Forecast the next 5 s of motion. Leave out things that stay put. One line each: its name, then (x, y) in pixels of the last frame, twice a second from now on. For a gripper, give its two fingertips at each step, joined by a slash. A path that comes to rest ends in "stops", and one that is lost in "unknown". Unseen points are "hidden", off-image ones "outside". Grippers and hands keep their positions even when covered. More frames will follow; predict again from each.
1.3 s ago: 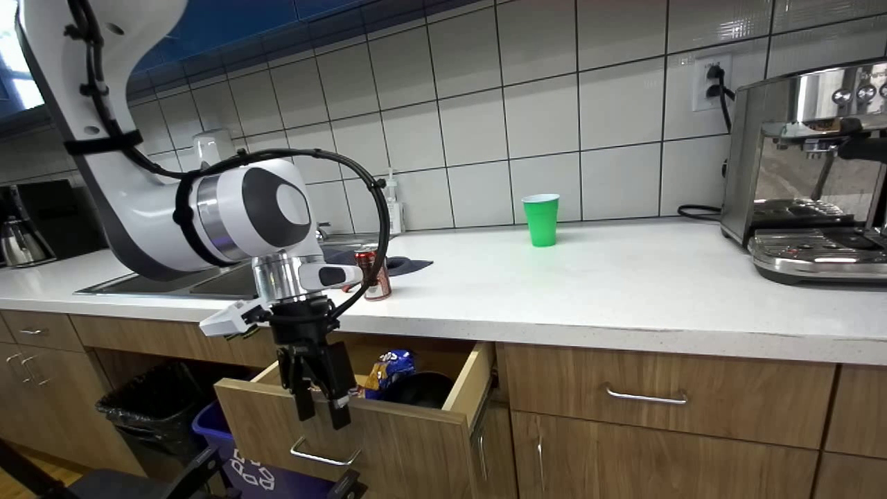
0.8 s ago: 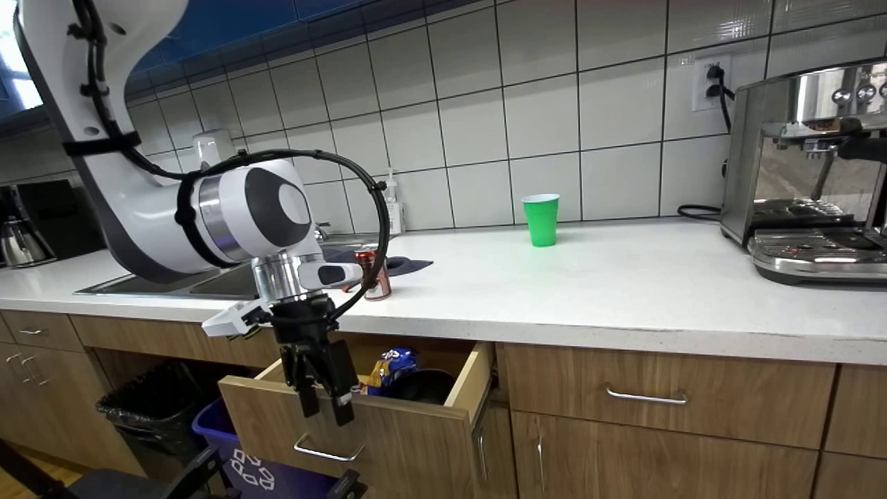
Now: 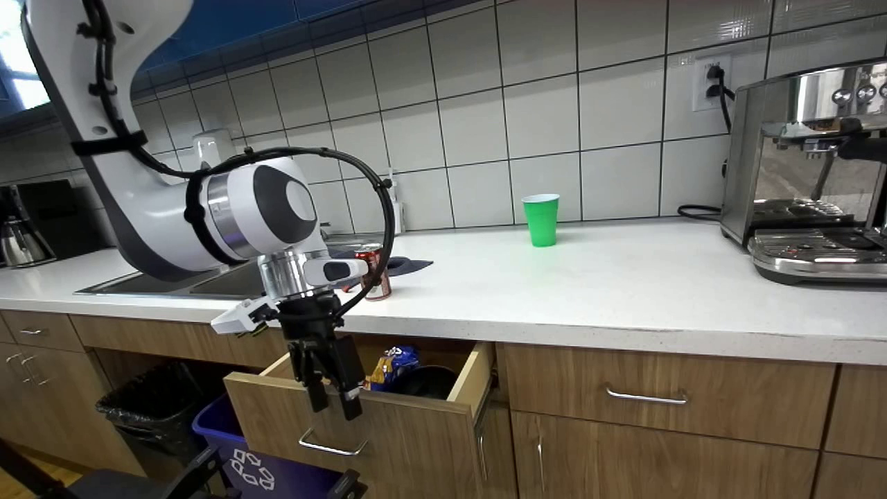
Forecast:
wooden drawer with metal handle: (367, 406) (372, 401) (376, 396) (380, 392) (383, 389) (386, 386) (388, 384) (390, 382) stops
gripper: (355, 415)/(321, 410) (367, 404)/(334, 399) (375, 396)/(342, 392) (383, 389)/(351, 385) (391, 383)/(359, 379) (397, 378)/(366, 375) (406, 376)/(375, 372) (415, 372)/(385, 368) (424, 367)/(394, 363) stops

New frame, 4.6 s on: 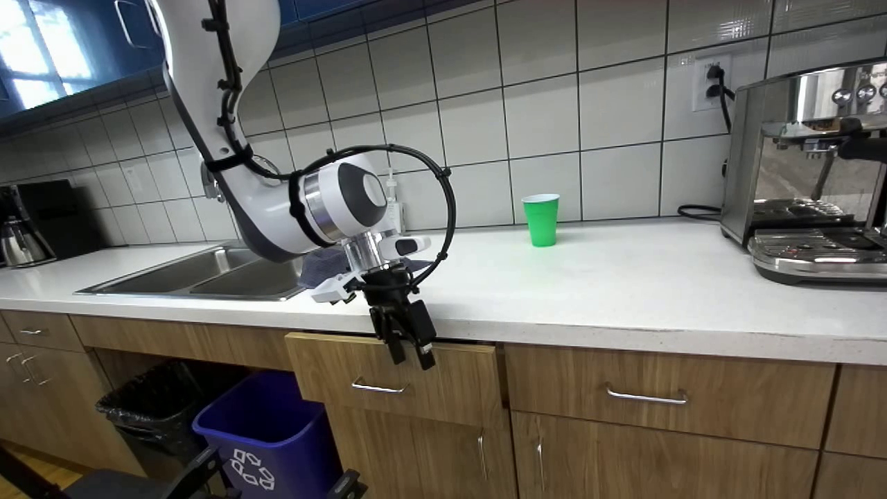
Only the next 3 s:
gripper: (429, 367)/(400, 363) (429, 367)/(400, 363) (426, 360)/(398, 357) (410, 356)/(381, 352) (395, 344)/(365, 340) (383, 319)/(353, 316) (377, 312)/(348, 308)

